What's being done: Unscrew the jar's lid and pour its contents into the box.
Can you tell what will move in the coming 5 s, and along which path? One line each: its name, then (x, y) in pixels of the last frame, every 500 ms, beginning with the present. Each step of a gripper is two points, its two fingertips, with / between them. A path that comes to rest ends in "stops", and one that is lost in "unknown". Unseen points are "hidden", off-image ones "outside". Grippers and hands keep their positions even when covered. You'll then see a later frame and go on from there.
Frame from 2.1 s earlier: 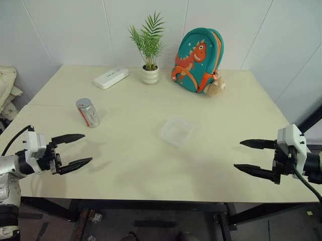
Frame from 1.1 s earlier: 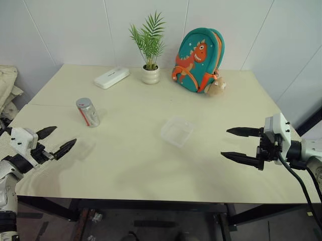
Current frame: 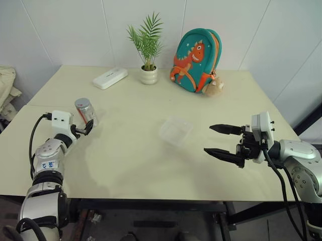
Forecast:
silver jar with red stripe: (88, 113) (88, 113) (88, 113) (97, 117) (113, 122) (130, 128) (141, 136) (146, 139) (146, 137) (146, 135) (147, 134)
gray lid with red mark: (82, 103) (82, 103) (82, 103) (92, 106) (108, 111) (125, 116) (139, 123) (145, 127) (144, 125) (145, 123) (146, 121)
left gripper: (72, 114)/(93, 119) (70, 107)/(93, 112) (72, 105)/(94, 111) (87, 110)/(101, 115) (106, 115)/(116, 123) (125, 120)/(131, 131) (138, 127)/(142, 138) (143, 130)/(145, 143) (143, 128)/(145, 141) (144, 126)/(145, 138) (144, 125)/(146, 137)
right gripper: (209, 127)/(204, 149) (209, 128)/(204, 150) (210, 128)/(204, 150) (202, 123)/(194, 145) (188, 115)/(178, 138) (174, 108)/(161, 130) (158, 101)/(141, 121) (148, 107)/(130, 126) (146, 112)/(129, 130) (145, 111)/(132, 126) (144, 111)/(134, 124)

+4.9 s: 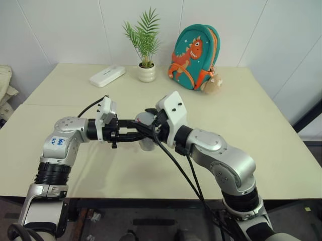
silver jar with red stripe: (146, 133) (149, 139) (148, 142) (146, 143) (147, 142) (147, 140) (144, 140) stops
gray lid with red mark: (145, 120) (148, 125) (148, 129) (146, 131) (146, 129) (146, 128) (143, 127) (140, 127) (140, 128) (142, 128) (143, 128)
left gripper: (144, 124)/(146, 136) (146, 128)/(148, 142) (147, 130)/(148, 145) (145, 132)/(145, 147) (145, 130)/(146, 145) (145, 129)/(147, 144) (142, 129)/(144, 143) (140, 129)/(141, 143) (139, 130)/(141, 144) (141, 130)/(142, 144) (142, 130)/(144, 144)
right gripper: (145, 110)/(133, 123) (142, 114)/(134, 131) (140, 118)/(135, 136) (129, 112)/(123, 144) (131, 111)/(124, 140) (133, 110)/(125, 135) (136, 107)/(127, 132) (139, 104)/(129, 129) (137, 103)/(128, 129) (136, 108)/(125, 131) (140, 111)/(129, 134)

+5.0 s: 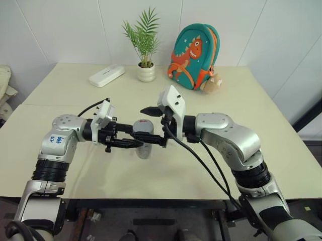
right gripper: (140, 111)/(129, 134) (148, 112)/(138, 135) (154, 112)/(145, 136) (155, 115)/(146, 139) (142, 109)/(131, 132) (140, 109)/(128, 131) (143, 110)/(132, 133) (143, 113)/(134, 135) (141, 116)/(135, 133) (141, 113)/(135, 130) (141, 113)/(136, 131)

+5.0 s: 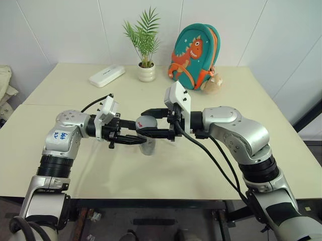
silver jar with red stripe: (147, 137) (147, 138) (147, 138) (147, 138) (147, 139) (139, 130) (128, 118) (127, 101) (137, 97) (157, 99) (178, 103)
gray lid with red mark: (146, 124) (146, 125) (146, 125) (146, 125) (146, 126) (173, 123) (207, 119) (211, 152) (209, 156) stops
left gripper: (145, 127)/(147, 140) (145, 128)/(147, 142) (145, 128)/(147, 141) (145, 128)/(147, 142) (145, 129)/(147, 143) (137, 120)/(139, 134) (126, 110)/(129, 122) (126, 94)/(129, 105) (136, 91)/(139, 102) (157, 95)/(160, 104) (181, 102)/(183, 108)
right gripper: (141, 113)/(136, 131) (140, 115)/(136, 132) (140, 115)/(136, 132) (140, 115)/(136, 132) (139, 116)/(136, 134) (169, 114)/(163, 129) (206, 111)/(196, 123) (211, 146)/(201, 152) (221, 138)/(204, 149) (220, 132)/(204, 147) (220, 128)/(204, 146)

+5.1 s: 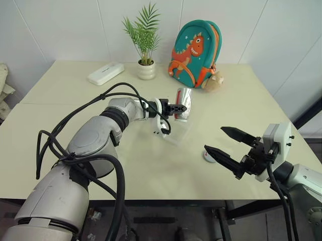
silver jar with red stripe: (183, 104) (184, 98) (178, 90) (132, 86) (159, 92) (183, 105) (173, 96) (164, 87) (141, 102) (135, 112) (134, 113)
left gripper: (185, 103)/(187, 108) (186, 98)/(187, 103) (178, 90)/(181, 94) (126, 82)/(135, 86) (156, 88)/(160, 95) (184, 101)/(189, 106) (174, 92)/(175, 98) (165, 83)/(161, 91) (135, 99)/(144, 104) (128, 108)/(140, 115) (126, 109)/(140, 121)
right gripper: (220, 128)/(204, 146) (218, 124)/(203, 142) (216, 123)/(201, 141) (216, 117)/(203, 138) (219, 121)/(206, 141) (222, 127)/(208, 147) (222, 126)/(208, 146) (222, 125)/(208, 145) (222, 120)/(211, 143) (219, 119)/(210, 142) (220, 119)/(211, 144)

